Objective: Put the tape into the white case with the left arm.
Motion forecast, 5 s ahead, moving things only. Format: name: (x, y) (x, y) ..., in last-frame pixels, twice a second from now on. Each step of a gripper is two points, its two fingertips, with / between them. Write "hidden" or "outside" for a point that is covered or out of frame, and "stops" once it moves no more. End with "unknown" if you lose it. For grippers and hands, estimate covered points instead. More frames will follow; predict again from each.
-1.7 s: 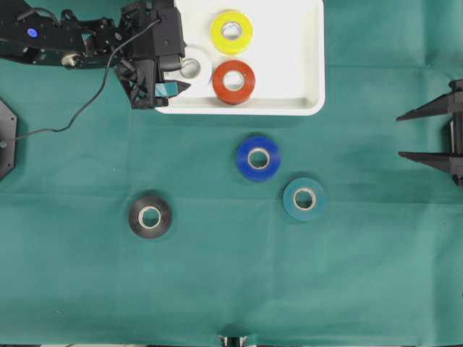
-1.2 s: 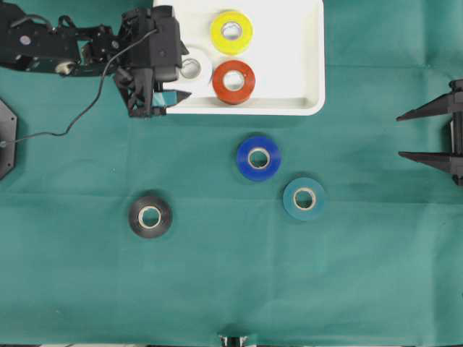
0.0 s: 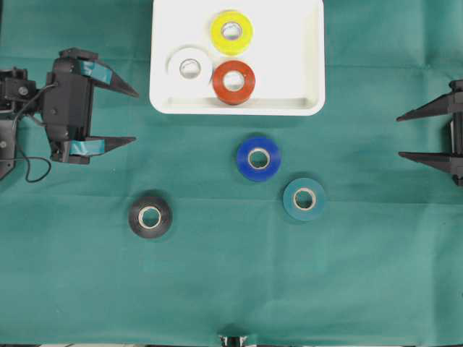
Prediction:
robot's left gripper: (138, 90)/(134, 143) (137, 92)/(132, 145) (141, 99)/(134, 152) (179, 124)/(167, 175) (220, 137)/(206, 187) (259, 161)/(243, 210) (288, 181)/(270, 228) (304, 188)/(286, 233) (311, 193)/(293, 237) (312, 199)/(295, 241) (306, 214)/(301, 225)

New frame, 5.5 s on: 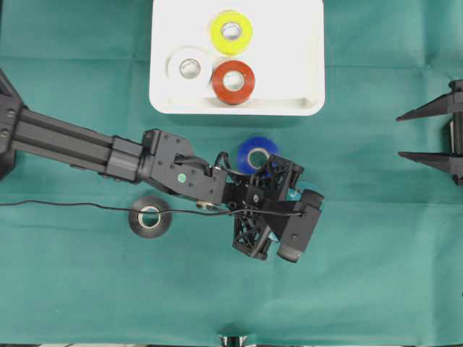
teal tape roll: (304, 202) (304, 204) (294, 168) (285, 132) (282, 108) (282, 93) (283, 78) (281, 79) (280, 83) stops
robot's left gripper: (307, 215)/(302, 226) (308, 214)/(303, 225) (291, 179)/(287, 191) (288, 129)/(285, 141) (288, 102)/(285, 114) (288, 80)/(287, 92) (289, 79)/(287, 92) (291, 67)/(283, 110) (277, 75)/(269, 119) (238, 91)/(229, 136) (201, 99)/(194, 145)

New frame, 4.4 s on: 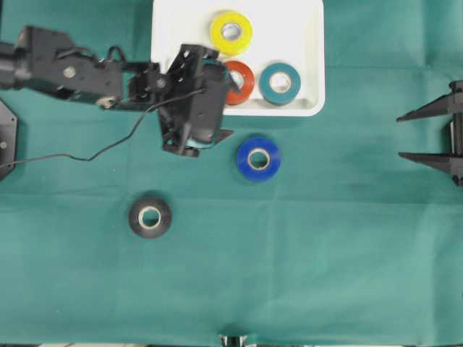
robot's left gripper: (244, 86)/(235, 131) (207, 99)/(199, 145) (181, 103)/(174, 151) (176, 104)/(169, 151) (177, 106)/(170, 154) (209, 131)/(199, 177) (243, 152)/(230, 195) (259, 161)/(247, 202) (264, 162)/(252, 202) (263, 158)/(253, 191) (259, 168)/(256, 180)

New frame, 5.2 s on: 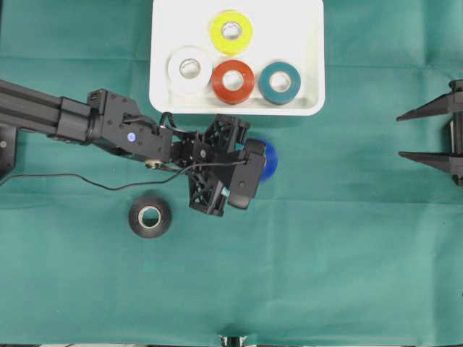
blue tape roll: (256, 160) (257, 163) (265, 122) (278, 73) (273, 47) (271, 54) stops
robot's left gripper: (259, 171)/(256, 183) (259, 175)/(255, 188) (269, 133)/(266, 146) (284, 79)/(284, 92) (280, 54)/(280, 67) (279, 41)/(280, 82) (275, 42)/(275, 89) (249, 71)/(246, 120) (207, 95)/(201, 145) (184, 99)/(176, 149) (182, 105)/(174, 155)

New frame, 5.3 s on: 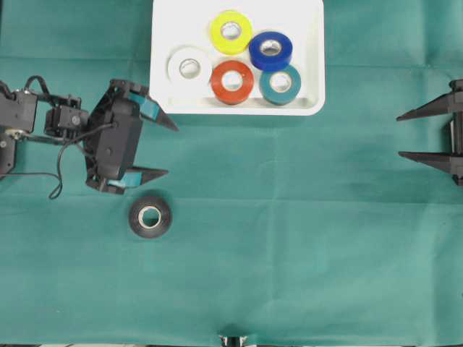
black tape roll: (150, 216) (150, 216) (150, 216) (150, 216) (153, 216) (158, 217) (161, 219) (170, 198) (183, 133) (187, 96) (189, 65)
robot's left gripper: (179, 125)/(167, 174) (171, 165)/(151, 212) (166, 174)/(145, 219) (172, 179)/(153, 223) (173, 186)/(157, 223) (167, 200)/(163, 209) (173, 201)/(168, 211) (177, 184)/(173, 194) (190, 114)/(189, 125) (187, 50)/(189, 61) (190, 21)/(192, 32)

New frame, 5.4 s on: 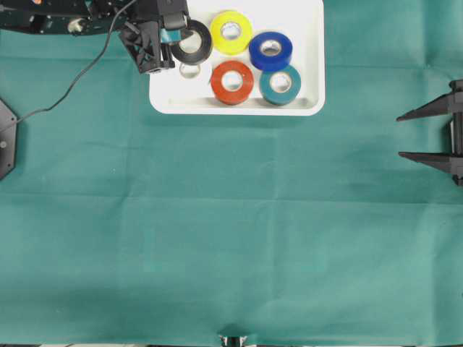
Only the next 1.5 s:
robot's left gripper: (190, 15)/(194, 31) (184, 10)/(191, 59) (183, 64)/(181, 117) (179, 123)/(170, 174)

